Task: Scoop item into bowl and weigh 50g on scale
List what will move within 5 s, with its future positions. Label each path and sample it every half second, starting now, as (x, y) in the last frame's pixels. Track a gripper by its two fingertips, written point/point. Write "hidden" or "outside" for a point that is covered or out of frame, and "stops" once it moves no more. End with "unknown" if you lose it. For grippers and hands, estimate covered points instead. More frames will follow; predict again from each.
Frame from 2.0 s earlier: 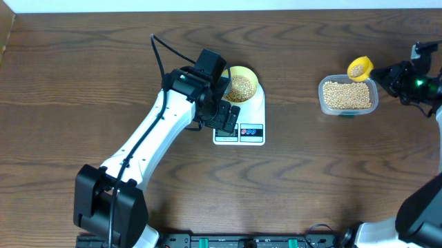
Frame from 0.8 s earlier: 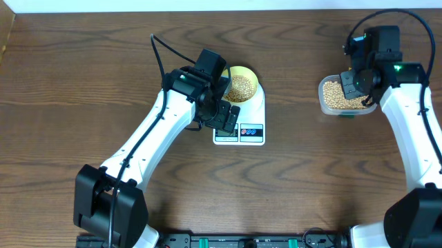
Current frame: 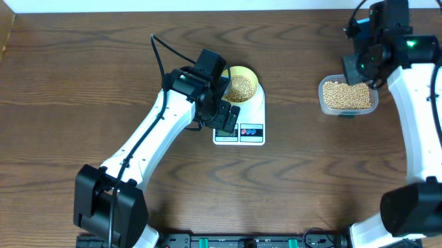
yellow scoop: hidden hidden hidden hidden hidden hidden (253, 37) (236, 73) (237, 77) (236, 79) (236, 88)
robot's right gripper: (355, 68)/(355, 68) (330, 15)/(330, 15) outside outside outside outside (259, 43)/(259, 43) (237, 74)/(237, 74) (244, 76)/(244, 76) (245, 79)/(245, 79) (244, 95)/(244, 95)

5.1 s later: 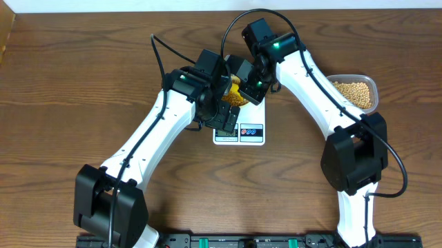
yellow scoop: (235, 90) (237, 89) (237, 79) (237, 69) (247, 59) (264, 49) (284, 43) (318, 58) (352, 72) hidden hidden
robot's right gripper: (243, 95)/(243, 95) (244, 94)/(244, 94) (251, 80)/(251, 80) (249, 74)/(249, 74) (255, 64)/(255, 64) (254, 56)/(254, 56) (307, 45)/(307, 45) (363, 54)/(363, 54) (356, 75)/(356, 75) (351, 74)/(351, 74) (354, 69)/(354, 69)

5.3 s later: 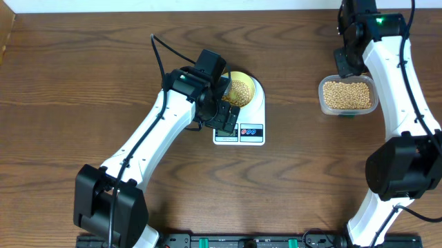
yellow scoop: hidden hidden (243, 45) (236, 64) (241, 78) (243, 77) (242, 78) (239, 83) (239, 87) (238, 91) (235, 95)
robot's right gripper: (357, 66)/(357, 66) (301, 45)/(301, 45) (249, 53)/(249, 53) (241, 71)/(241, 71) (249, 86)/(249, 86) (252, 83)/(252, 83) (249, 84)/(249, 84) (246, 87)/(246, 87) (251, 88)/(251, 88) (249, 98)/(249, 98) (238, 102)/(238, 102)

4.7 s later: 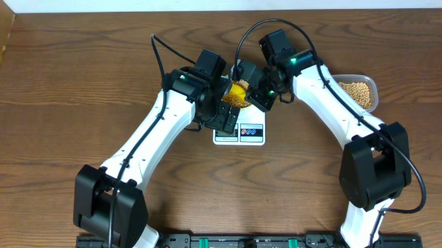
yellow scoop: (238, 92) (233, 97) (238, 86) (235, 77) (240, 72) (245, 66) (245, 61) (247, 57) (283, 48) (326, 63) (346, 84)
robot's right gripper: (247, 99)/(247, 99) (239, 98)/(239, 98) (246, 92)/(246, 92) (246, 83)/(246, 83) (259, 74)/(259, 74) (258, 73)/(258, 73) (257, 67)/(257, 67) (258, 66)/(258, 66) (294, 54)/(294, 54) (349, 70)/(349, 70) (352, 91)/(352, 91)

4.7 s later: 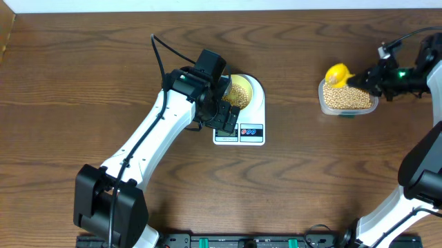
yellow scoop: (340, 76) (350, 89) (358, 94) (363, 94) (333, 65) (302, 35) (280, 31) (263, 42) (249, 55) (239, 70) (237, 75)
robot's left gripper: (203, 115)/(233, 124) (203, 115)/(233, 124) (203, 115)/(233, 124) (203, 115)/(233, 124) (203, 115)/(233, 124) (203, 115)/(233, 124) (203, 114)/(234, 123) (203, 116)/(234, 126) (199, 120)/(230, 132) (200, 124)/(231, 135) (199, 125)/(230, 136)
robot's right gripper: (348, 84)/(348, 84) (355, 96)/(355, 96) (364, 89)/(364, 89) (365, 95)/(365, 95) (370, 86)/(370, 86) (318, 39)/(318, 39) (277, 35)/(277, 35) (274, 53)/(274, 53) (258, 64)/(258, 64) (250, 78)/(250, 78) (249, 86)/(249, 86)

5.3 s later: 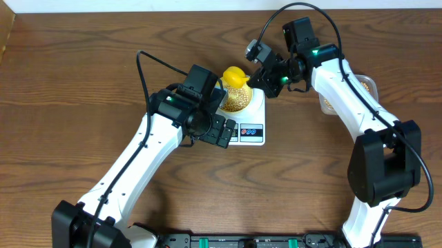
yellow scoop: (237, 77) (235, 83) (235, 85) (235, 91) (235, 96) (234, 99) (237, 87) (236, 83) stops
robot's right gripper: (249, 83)/(249, 83) (244, 89)/(244, 89) (245, 90)/(245, 90) (245, 98)/(245, 98) (243, 102)/(243, 102) (243, 105)/(243, 105) (251, 93)/(251, 93) (251, 90)/(251, 90) stops

